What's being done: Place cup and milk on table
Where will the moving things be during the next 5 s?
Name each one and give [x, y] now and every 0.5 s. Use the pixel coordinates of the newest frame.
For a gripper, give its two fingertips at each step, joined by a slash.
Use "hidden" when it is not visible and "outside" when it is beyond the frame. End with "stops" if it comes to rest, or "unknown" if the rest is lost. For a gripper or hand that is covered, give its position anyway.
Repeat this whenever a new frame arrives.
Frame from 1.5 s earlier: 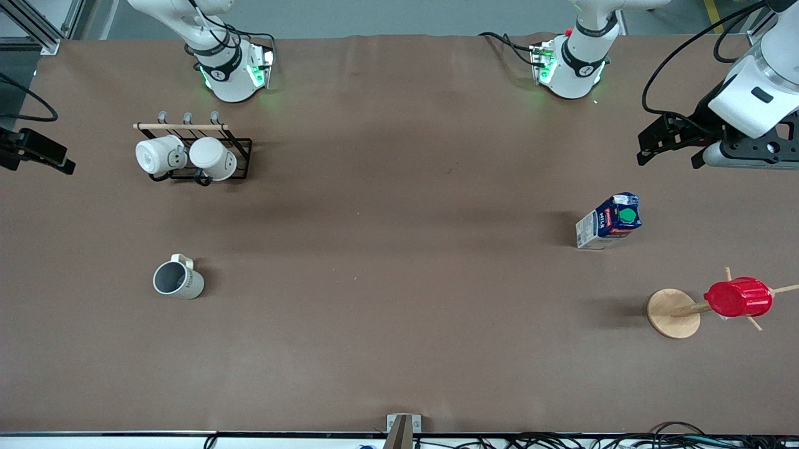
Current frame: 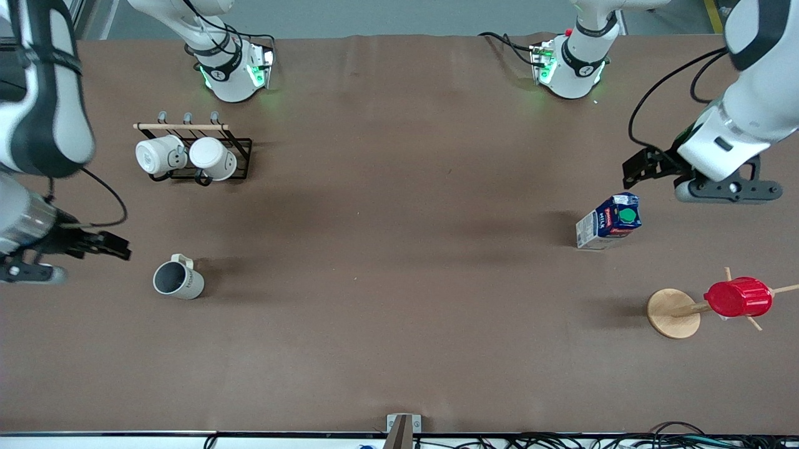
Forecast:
grey mug: [178, 278] [178, 278] [178, 278] [179, 278] [195, 278] [267, 267] [358, 248] [384, 246] stops
blue and white milk carton: [608, 222] [608, 222] [608, 222] [608, 222] [608, 222] [608, 222] [608, 222] [606, 224] [603, 247] [550, 247] [497, 248]
robot's left gripper: [626, 186]/[673, 187] [624, 208]/[665, 209] [628, 212]/[666, 213] [616, 217]/[653, 218] [611, 216]/[646, 217] [607, 218]/[641, 219] [607, 217]/[634, 218] [613, 218]/[628, 219] [614, 238]/[630, 239] [551, 252]/[567, 254] [494, 252]/[510, 252]
robot's right gripper: [86, 255]/[128, 256] [136, 278]/[172, 276] [147, 283]/[181, 280] [161, 283]/[168, 282] [165, 283]/[167, 282] [255, 269]/[256, 269] [344, 246]/[345, 246] [372, 242]/[373, 242] [372, 243]/[374, 243] [367, 246]/[375, 248] [342, 241]/[375, 250]

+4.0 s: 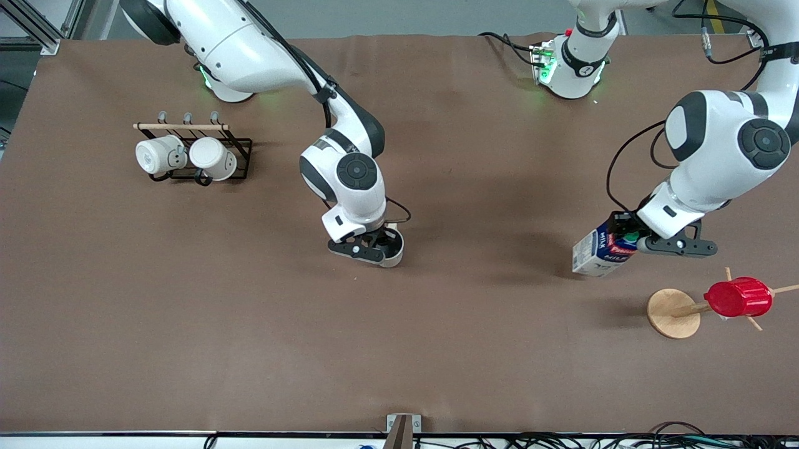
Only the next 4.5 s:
blue and white milk carton: [604, 247] [551, 247] [499, 248] [452, 248] [439, 246] [430, 245] stops
robot's left gripper: [615, 237]/[630, 239] [552, 252]/[568, 253] [496, 252]/[512, 253] [451, 232]/[467, 234] [439, 232]/[455, 233] [425, 236]/[440, 236] [426, 238]/[442, 238] [414, 236]/[454, 236] [487, 220]/[533, 217] [595, 202]/[643, 202]
robot's right gripper: [372, 243]/[374, 243] [367, 246]/[375, 248] [344, 241]/[376, 250] [185, 252]/[227, 267] [48, 198]/[98, 210] [17, 169]/[72, 177] [27, 171]/[81, 176] stops

